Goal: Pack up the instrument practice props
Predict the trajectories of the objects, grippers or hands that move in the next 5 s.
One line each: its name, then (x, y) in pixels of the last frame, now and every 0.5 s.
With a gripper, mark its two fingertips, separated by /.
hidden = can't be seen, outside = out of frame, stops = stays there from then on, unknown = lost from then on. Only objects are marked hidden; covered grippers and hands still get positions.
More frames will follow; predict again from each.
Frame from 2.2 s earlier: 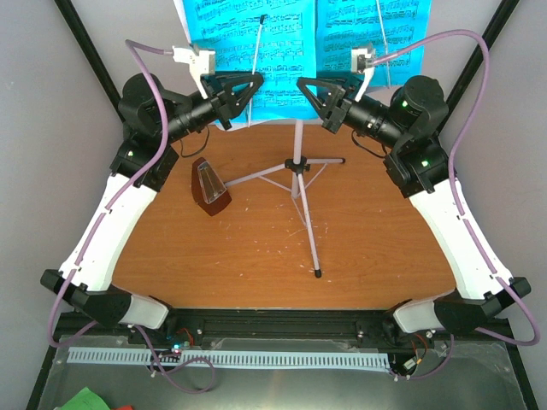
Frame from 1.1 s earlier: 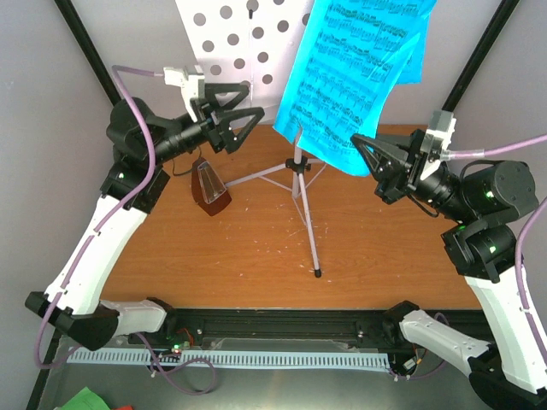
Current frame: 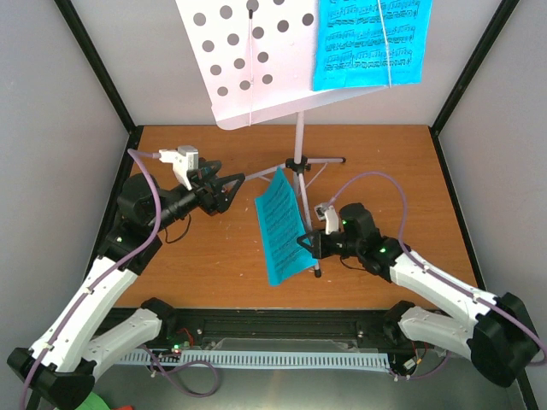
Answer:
blue sheet music page: (283, 229) (270, 238) (247, 253) (246, 255) (246, 255) (246, 255) (246, 255) (246, 255) (246, 255) (243, 254) (239, 254)
blue sheet music page: (373, 36) (373, 36) (373, 36) (373, 36) (373, 36) (387, 38) (406, 41) (427, 44) (419, 48) (398, 49) (393, 48)
pink tripod music stand: (300, 101) (300, 101) (300, 101) (300, 101) (300, 101) (312, 101) (329, 101) (347, 101) (347, 102) (334, 102) (330, 101)
robot's left gripper: (221, 163)/(243, 176) (200, 151)/(225, 156) (197, 150)/(222, 150) (197, 156)/(222, 154) (204, 172)/(229, 177) (206, 177)/(230, 185) (207, 178)/(231, 187) (210, 175)/(234, 181) (209, 175)/(233, 178) (203, 174)/(228, 178) (200, 164)/(225, 167)
robot's right gripper: (298, 240)/(299, 239) (288, 239)/(289, 239) (281, 230)/(300, 224) (306, 205)/(331, 200) (293, 211)/(316, 206) (290, 191)/(308, 187) (301, 190)/(305, 189) (326, 191)/(330, 191) (309, 186)/(312, 187) (292, 181)/(315, 188) (314, 189)/(341, 197)

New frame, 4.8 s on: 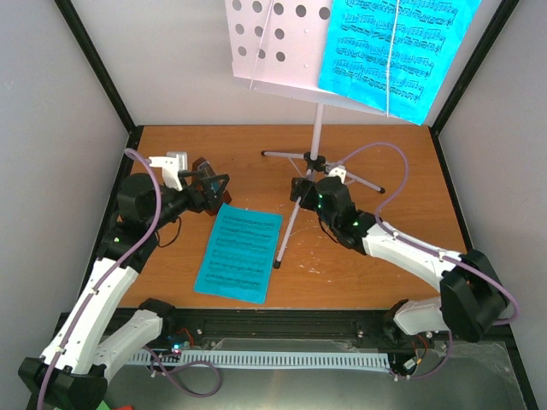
blue sheet music page: (393, 48) (393, 48) (393, 48) (393, 48) (379, 45) (391, 45) stops
robot's left gripper: (203, 173)/(227, 177) (198, 160)/(224, 163) (188, 139)/(217, 142) (204, 122)/(230, 127) (230, 107)/(253, 121) (236, 105)/(257, 120) (234, 105)/(256, 124) (236, 115)/(257, 136) (250, 117)/(267, 136) (265, 126)/(278, 142) (298, 99)/(308, 117)
robot's right gripper: (293, 180)/(320, 188) (335, 187)/(362, 198) (385, 161)/(409, 176) (412, 120)/(435, 132) (409, 108)/(427, 115) (420, 118)/(443, 131) (461, 99)/(493, 120) (474, 56)/(499, 70) (449, 60)/(460, 66) (443, 63)/(448, 64) (436, 61)/(438, 61)

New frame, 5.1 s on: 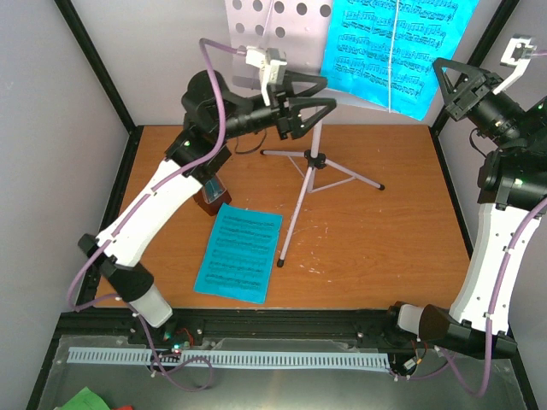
blue sheet music page: (391, 45) (391, 45) (391, 45) (390, 45) (390, 45) (397, 43) (442, 41) (517, 56) (531, 75) (479, 86) (421, 122)
robot's left gripper: (326, 82)/(335, 103) (370, 74)/(376, 91) (382, 66)/(386, 79) (391, 68)/(394, 76) (392, 67)/(393, 71) (393, 70)/(393, 70) (393, 71)/(394, 72) (393, 70)/(393, 71) (389, 69)/(393, 82) (371, 98)/(369, 136) (277, 137)/(290, 168)
robot's right gripper: (436, 61)/(437, 61) (427, 66)/(429, 66) (423, 63)/(425, 63) (416, 64)/(417, 63) (414, 65)/(415, 65) (420, 64)/(420, 64) (470, 61)/(471, 62) outside (543, 80)/(545, 80) (470, 86)/(471, 85) (420, 111)/(420, 111)

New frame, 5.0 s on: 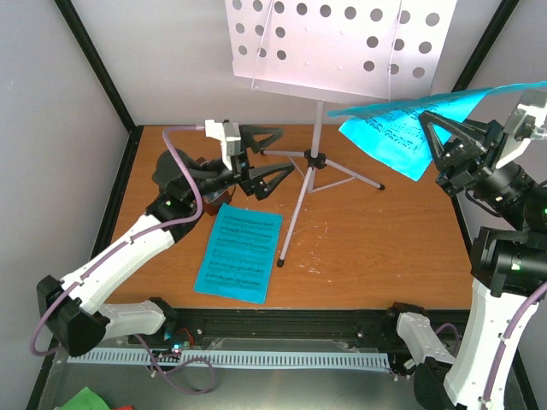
blue sheet music page: (421, 122) (387, 151) (349, 185) (303, 210) (242, 209) (248, 244) (244, 246) stops
robot's left gripper: (284, 132)/(294, 166) (256, 152)/(275, 168) (241, 154)/(263, 161) (211, 152)/(237, 154) (181, 150)/(210, 149) (189, 175)/(215, 173) (185, 172)/(213, 171) (193, 168)/(222, 177) (190, 168)/(220, 177) (185, 166)/(216, 177) (186, 166)/(217, 177)
robot's right gripper: (423, 110)/(423, 109) (396, 140)/(397, 140) (370, 175)/(370, 175) (281, 203)/(281, 203) (250, 221)/(250, 221) (264, 260)/(265, 260) (251, 244)/(270, 247) (313, 203)/(330, 213) (323, 172)/(333, 185) (324, 164)/(330, 175) (322, 162)/(325, 167)

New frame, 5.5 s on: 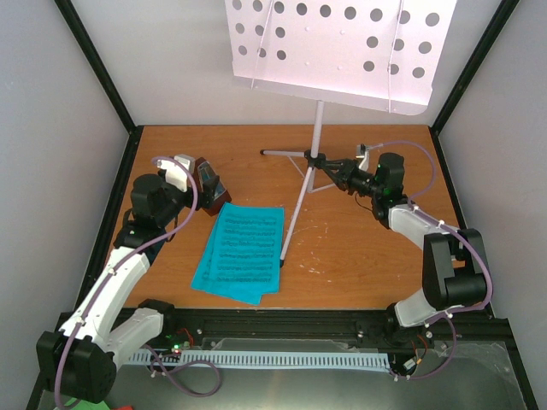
robot's right gripper: (321, 164)/(323, 168) (321, 164)/(323, 168) (320, 163)/(321, 167) (320, 164)/(320, 166) (320, 165)/(321, 165) (319, 166)/(321, 164) (314, 174)/(327, 160) (318, 168)/(340, 167) (319, 156)/(326, 174) (316, 158)/(319, 170) (317, 159)/(319, 169)

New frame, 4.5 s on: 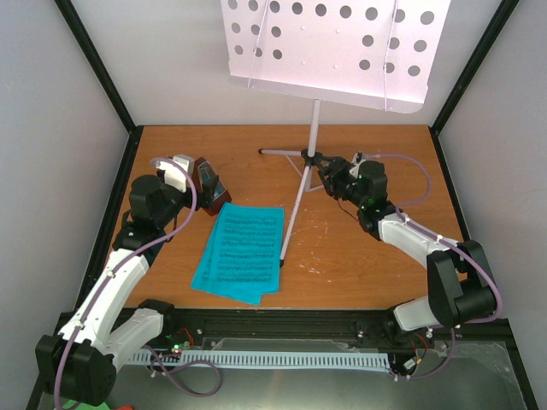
pink tripod music stand: (327, 97) (327, 97) (327, 97) (328, 99) (331, 101) (331, 101) (330, 101) (328, 102) (327, 102) (336, 105) (338, 104)
robot's right gripper: (316, 158)/(319, 170) (317, 159)/(319, 169) (317, 161)/(319, 167) (318, 161)/(327, 167) (320, 160)/(326, 173) (319, 164)/(321, 168) (321, 163)/(324, 169) (321, 162)/(322, 164) (321, 163)/(323, 163) (327, 164)/(329, 163) (324, 168)/(338, 154)

